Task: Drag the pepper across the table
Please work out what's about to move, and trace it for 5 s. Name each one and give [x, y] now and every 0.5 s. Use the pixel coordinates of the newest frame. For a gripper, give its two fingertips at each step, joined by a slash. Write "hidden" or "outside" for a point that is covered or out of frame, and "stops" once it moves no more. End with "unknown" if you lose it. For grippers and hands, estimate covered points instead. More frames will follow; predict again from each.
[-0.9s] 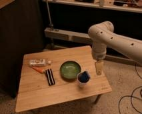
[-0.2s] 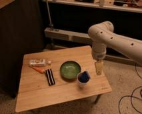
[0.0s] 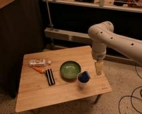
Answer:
robot's right gripper: [97, 74]/[92, 61] [97, 74]/[92, 61] [93, 72]/[88, 58] [76, 67]/[72, 54] [59, 65]/[54, 52] [48, 65]/[43, 51] [49, 65]/[44, 51] [47, 66]/[43, 53] [43, 68]/[40, 55] [40, 74]/[37, 61] [39, 76]/[36, 64]

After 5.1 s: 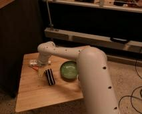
orange pepper: [39, 70] [39, 70] [39, 70] [39, 70] [39, 70] [39, 71] [38, 72] [38, 73] [38, 77] [38, 81] [37, 87]
robot's right gripper: [38, 77]/[36, 65] [39, 78]/[37, 66] [40, 75]/[38, 63] [41, 75]/[38, 63] [41, 76]/[38, 65] [40, 76]/[39, 67] [39, 73]/[39, 71] [40, 73]/[40, 71] [40, 77]/[39, 74] [40, 80]/[40, 78] [40, 86]/[39, 83]

